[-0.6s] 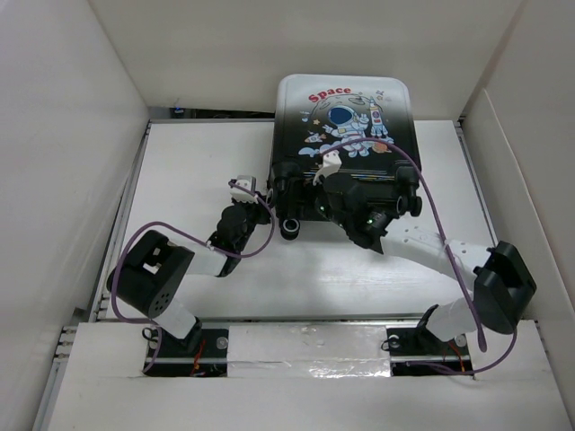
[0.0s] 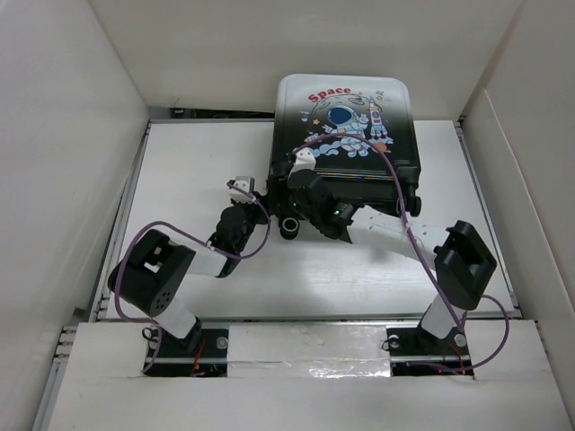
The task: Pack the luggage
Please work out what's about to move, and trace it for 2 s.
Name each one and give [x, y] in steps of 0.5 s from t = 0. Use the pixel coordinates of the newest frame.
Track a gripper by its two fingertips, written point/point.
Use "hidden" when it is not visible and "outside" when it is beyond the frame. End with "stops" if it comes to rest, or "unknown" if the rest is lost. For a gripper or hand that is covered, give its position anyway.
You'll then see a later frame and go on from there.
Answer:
robot's left gripper: [266, 195]/[266, 195] [266, 195]/[266, 195] [267, 197]/[268, 197] [275, 194]/[276, 194] [246, 190]/[265, 189]
robot's right gripper: [268, 196]/[290, 192] [273, 193]/[296, 189] [280, 197]/[303, 192] [319, 219]/[340, 212] [348, 211]/[348, 211]

